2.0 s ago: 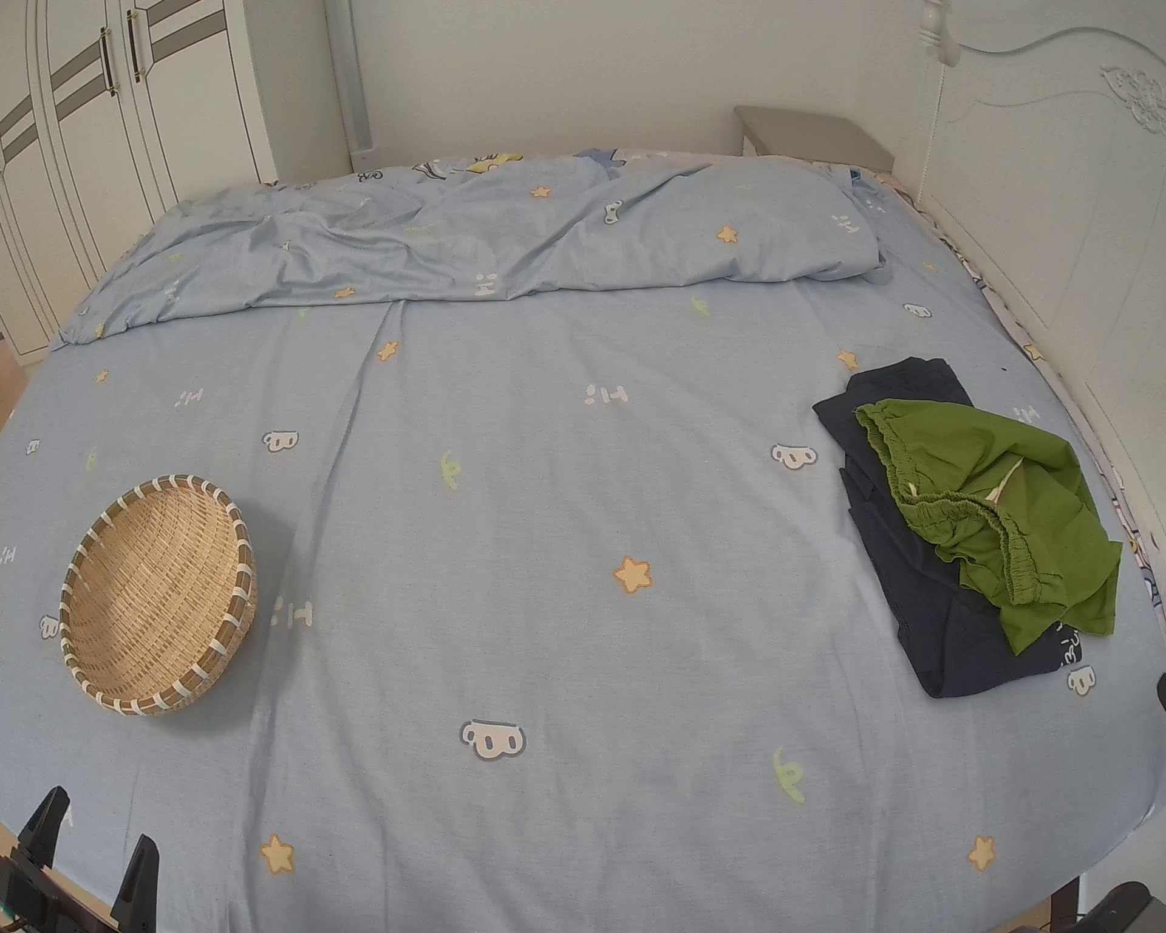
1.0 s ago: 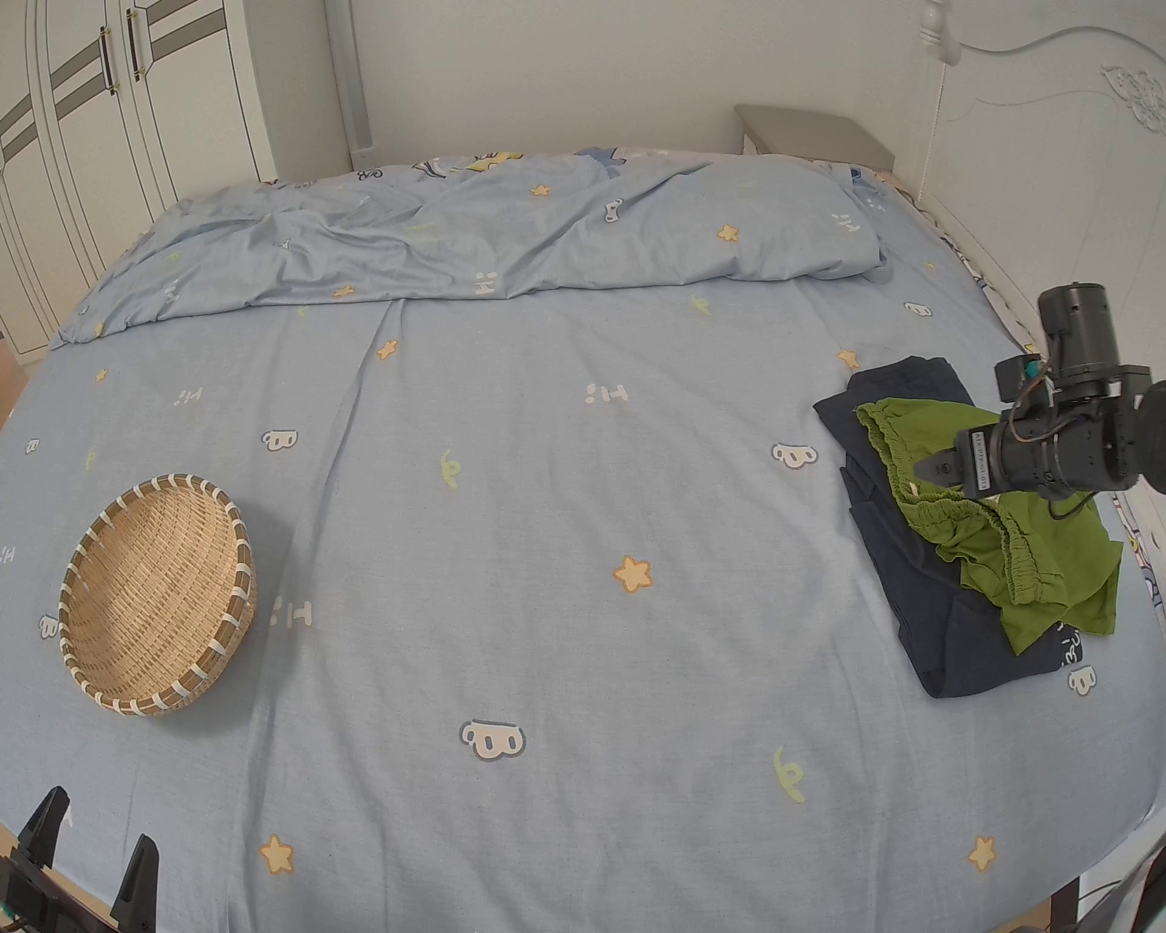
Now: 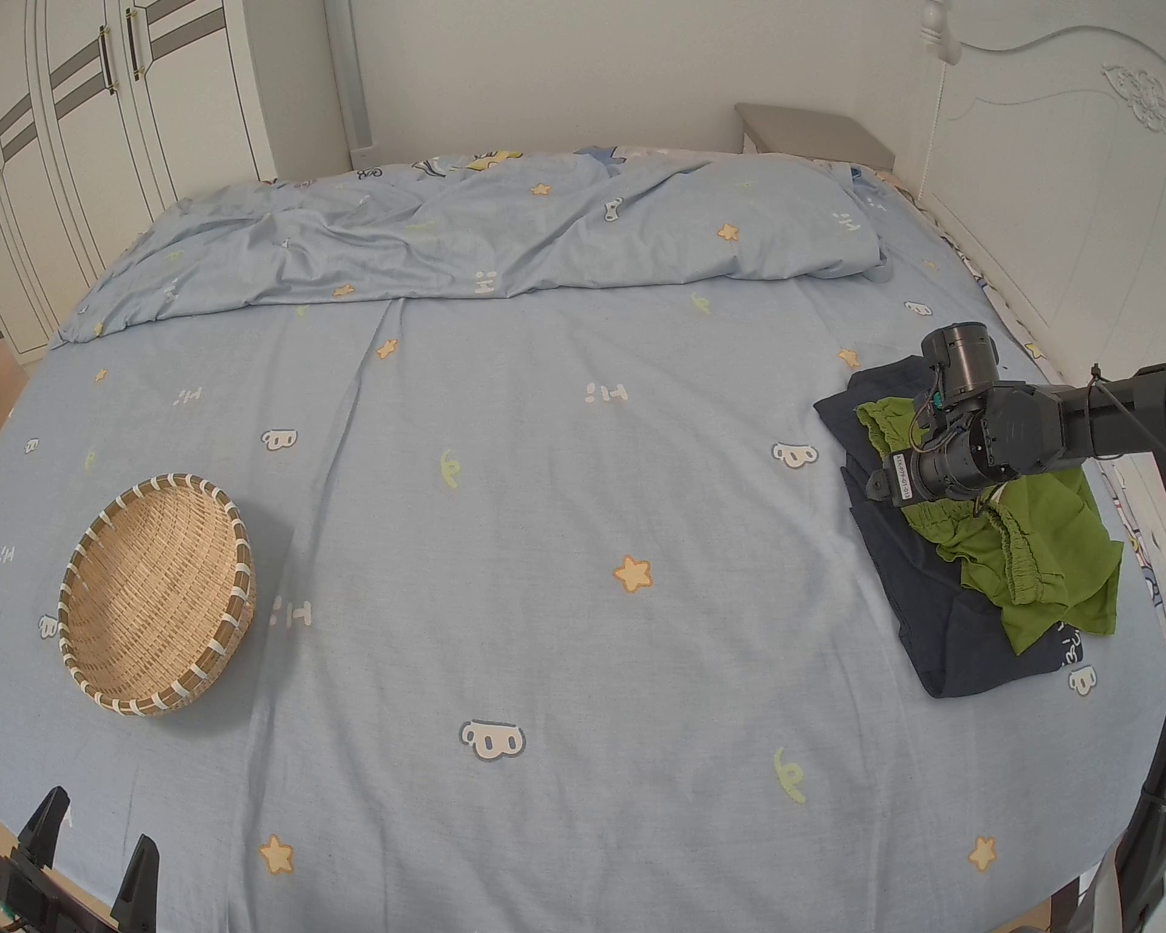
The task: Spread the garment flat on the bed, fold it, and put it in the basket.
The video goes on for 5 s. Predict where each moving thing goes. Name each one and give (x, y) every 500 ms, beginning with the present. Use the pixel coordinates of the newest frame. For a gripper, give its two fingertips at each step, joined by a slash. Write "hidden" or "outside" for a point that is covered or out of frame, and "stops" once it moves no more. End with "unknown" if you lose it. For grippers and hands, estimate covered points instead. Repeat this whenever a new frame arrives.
green drawstring shorts: (998, 510) (1002, 510) (1005, 510) (1000, 506) (951, 510) (780, 514) (714, 538) (683, 572) (665, 592) stops
robot's left gripper: (59, 784)/(141, 833) (59, 784)/(142, 834) (59, 784)/(142, 834) (59, 784)/(142, 834) (59, 784)/(142, 834) (59, 784)/(142, 834) (59, 784)/(142, 834) (59, 784)/(143, 835) (9, 736)/(75, 801) (126, 648)/(185, 702) (330, 629)/(394, 677)
robot's right gripper: (867, 491)/(939, 469) (881, 500)/(918, 488) (906, 495)/(915, 492) (933, 436)/(942, 435) (863, 416)/(872, 421) (658, 383)/(671, 393) (512, 374)/(527, 384) (418, 459)/(545, 507) (516, 428)/(631, 491) (741, 369)/(810, 454) (847, 384)/(889, 465)

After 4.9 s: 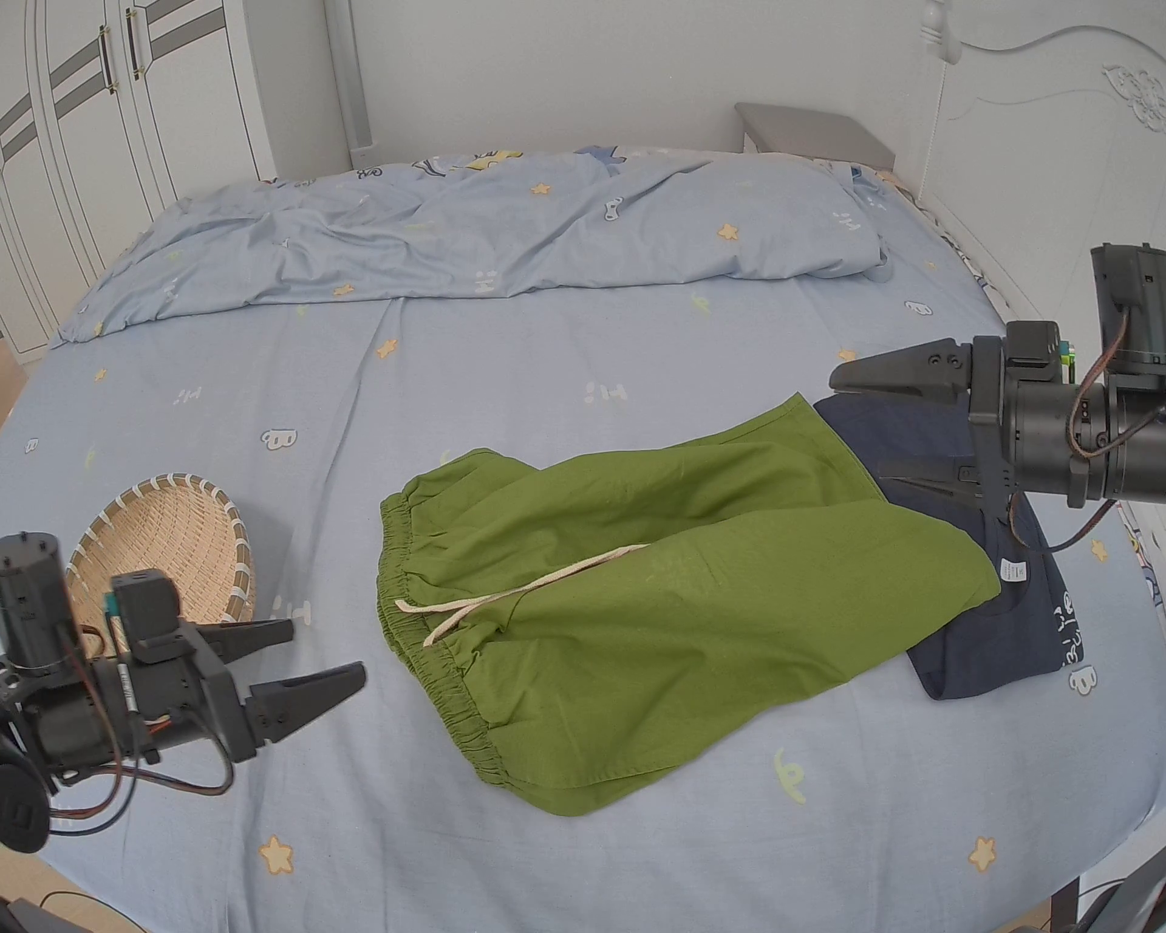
green drawstring shorts: (665, 592) (665, 592) (665, 592) (664, 594) (641, 614) (605, 645) (579, 666) stops
robot's left gripper: (288, 619)/(354, 664) (431, 725)/(489, 777) (475, 716)/(532, 762) (507, 746)/(512, 750) (467, 772)/(473, 773) (320, 748)/(324, 746) (274, 760)/(277, 759) (271, 751)/(275, 750) stops
robot's right gripper: (830, 381)/(877, 463) (898, 412)/(930, 479) (907, 411)/(937, 477) (906, 412)/(937, 478) (905, 415)/(937, 479) (892, 497)/(931, 545) (884, 712)/(932, 711) (872, 778)/(912, 757) (836, 801)/(871, 765) (812, 822)/(845, 785) (808, 819)/(839, 786)

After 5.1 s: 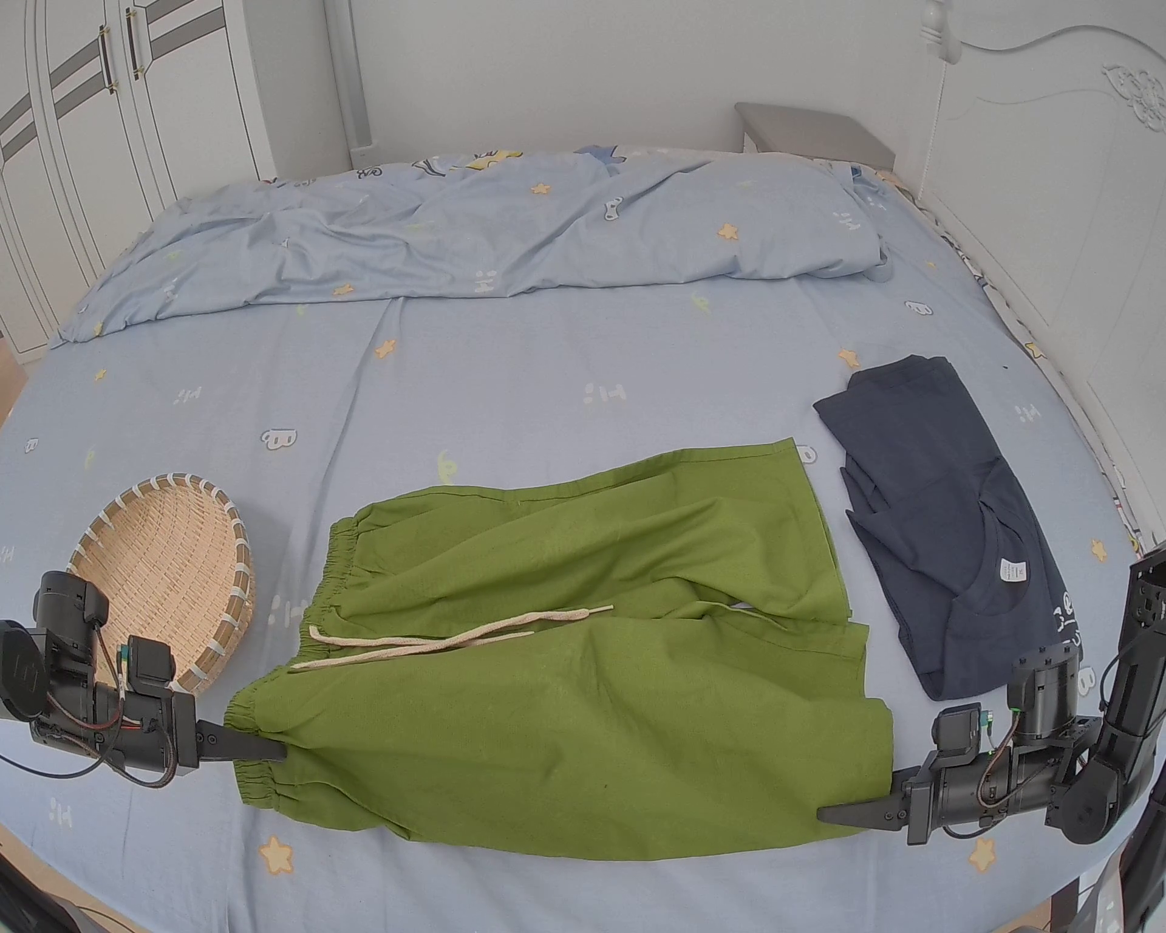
green drawstring shorts: (578, 667) (576, 669) (576, 692) (574, 708) (574, 721) stops
robot's left gripper: (273, 743)/(277, 742) (267, 747)/(271, 746) (260, 779)/(263, 777) (262, 820)/(266, 819) (259, 854)/(264, 854) (260, 864)/(266, 864) (236, 853)/(286, 856) (195, 789)/(243, 791) (228, 607)/(276, 575) (284, 567)/(337, 518) (302, 598)/(360, 556)
robot's right gripper: (813, 815)/(834, 793) (826, 812)/(828, 810) (852, 863)/(855, 862) (879, 852)/(882, 851) (868, 888)/(870, 887) (856, 904)/(858, 902) (839, 905)/(876, 875) (871, 798)/(907, 775) (892, 580)/(926, 572) (841, 385)/(883, 400) (816, 411)/(860, 427)

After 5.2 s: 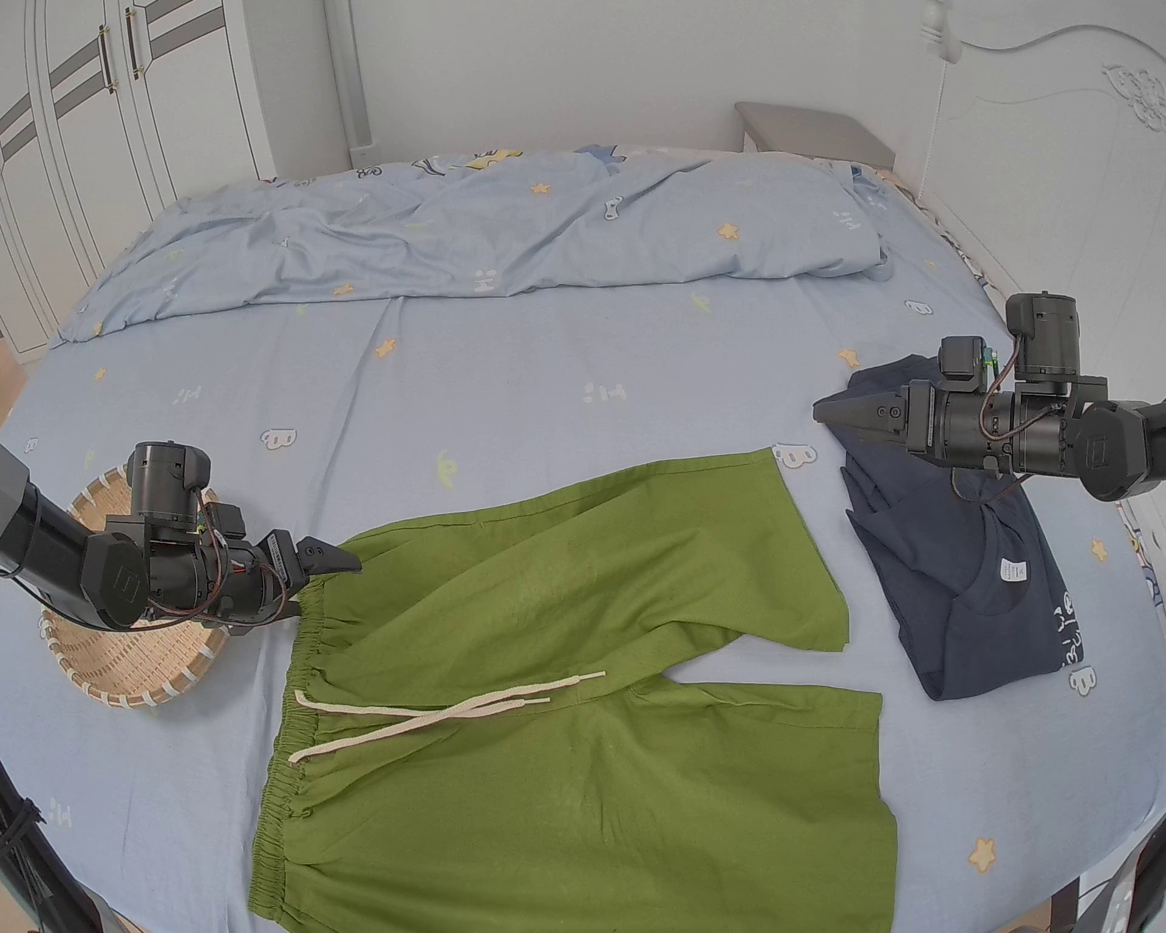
green drawstring shorts: (576, 727) (576, 727) (576, 727) (576, 726) (575, 724) (575, 722) (574, 720) (575, 714) (576, 707) (574, 689) (576, 689)
robot's left gripper: (293, 601)/(350, 560) (289, 587)/(344, 546) (296, 576)/(349, 537) (321, 566)/(329, 560) (314, 548)/(321, 543) (310, 540)/(317, 534) (310, 541)/(318, 535) (311, 540)/(318, 535) (312, 521)/(320, 516) (290, 511)/(297, 505) (284, 521)/(313, 498)
robot's right gripper: (812, 415)/(856, 431) (808, 422)/(852, 436) (807, 422)/(852, 437) (807, 421)/(851, 436) (786, 420)/(831, 432) (742, 461)/(788, 467) (732, 474)/(780, 479) (754, 483)/(757, 483) (770, 459)/(773, 460) (781, 439)/(784, 440) (776, 440)/(784, 442)

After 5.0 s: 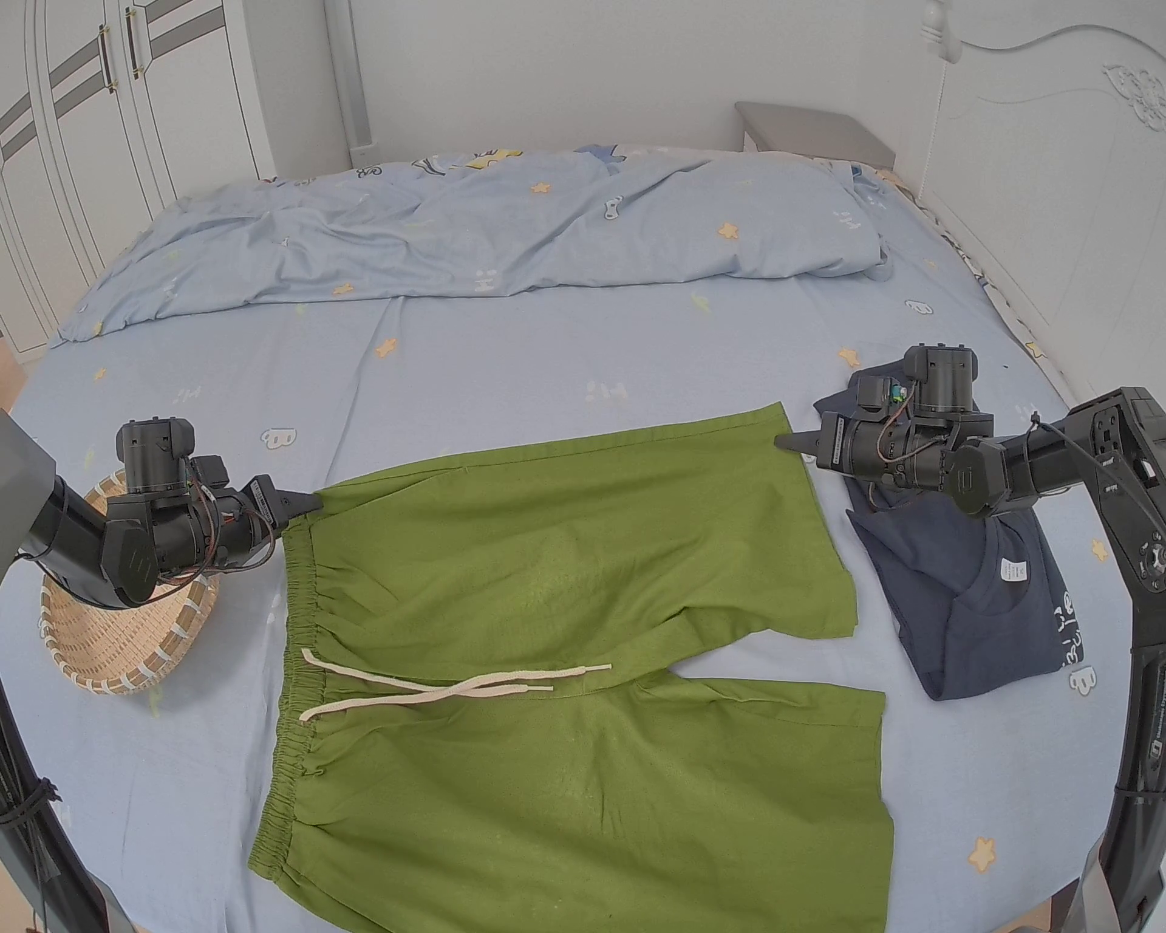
robot's left gripper: (284, 521)/(313, 498) (276, 519)/(327, 478) (285, 522)/(338, 479) (293, 528)/(347, 485) stops
robot's right gripper: (776, 440)/(784, 442) (776, 424)/(823, 439) (833, 553)/(876, 563) (826, 616)/(864, 601) (801, 620)/(839, 601) (793, 628)/(832, 608) (812, 618)/(815, 617) (835, 629)/(838, 629) (866, 578)/(868, 579) (849, 589)/(887, 601) (852, 707)/(890, 700)

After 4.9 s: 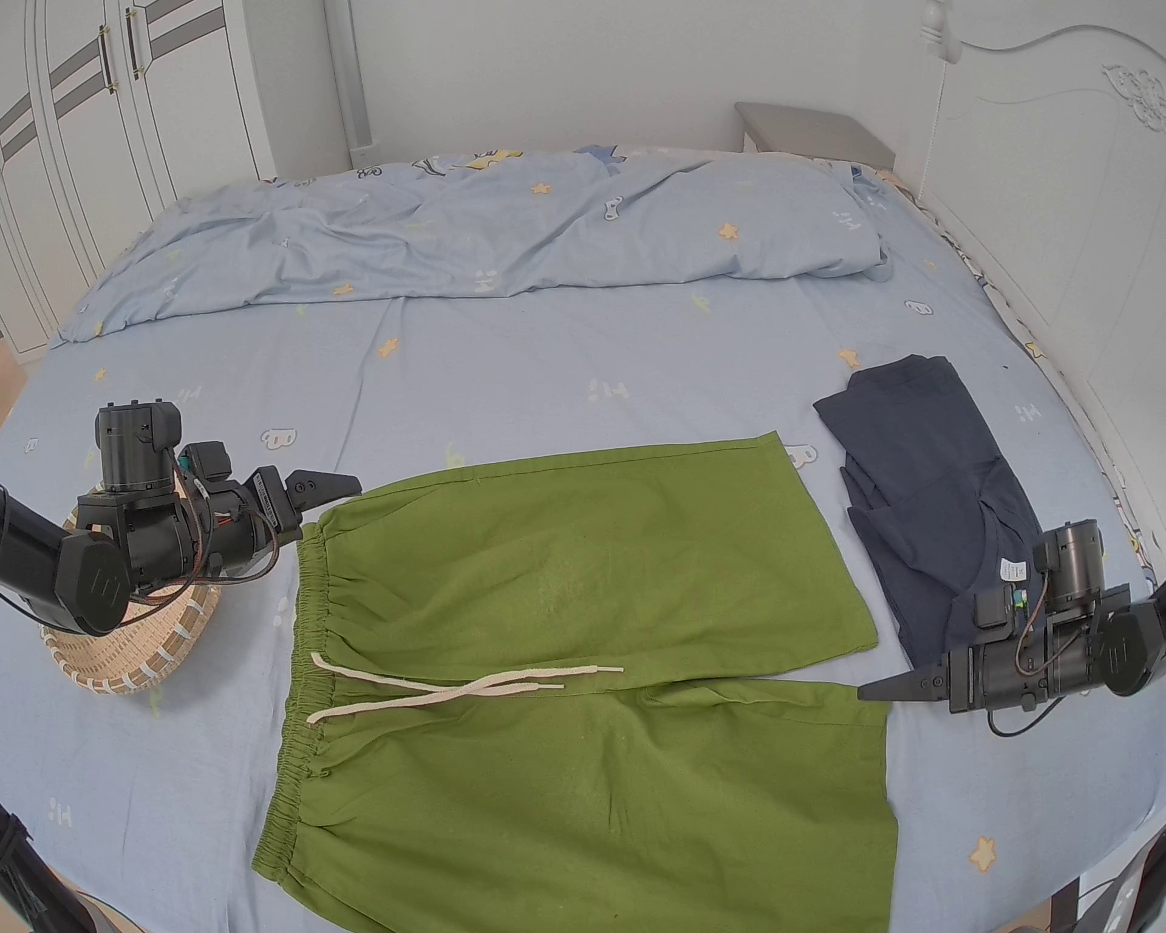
robot's left gripper: (295, 523)/(350, 480) (295, 524)/(350, 481) (296, 524)/(350, 481) (296, 524)/(350, 481) (298, 526)/(353, 483) (300, 526)/(355, 484) (299, 526)/(354, 484) (297, 525)/(352, 482) (297, 527)/(352, 484) (299, 538)/(352, 496) (269, 618)/(310, 575)
robot's right gripper: (855, 692)/(893, 688) (836, 738)/(874, 725) (843, 732)/(881, 718) (837, 743)/(876, 726) (836, 737)/(875, 721) (827, 744)/(866, 727) (837, 731)/(845, 727) (841, 702)/(844, 701) (867, 692)/(869, 692) (886, 674)/(889, 674) (867, 673)/(904, 676)

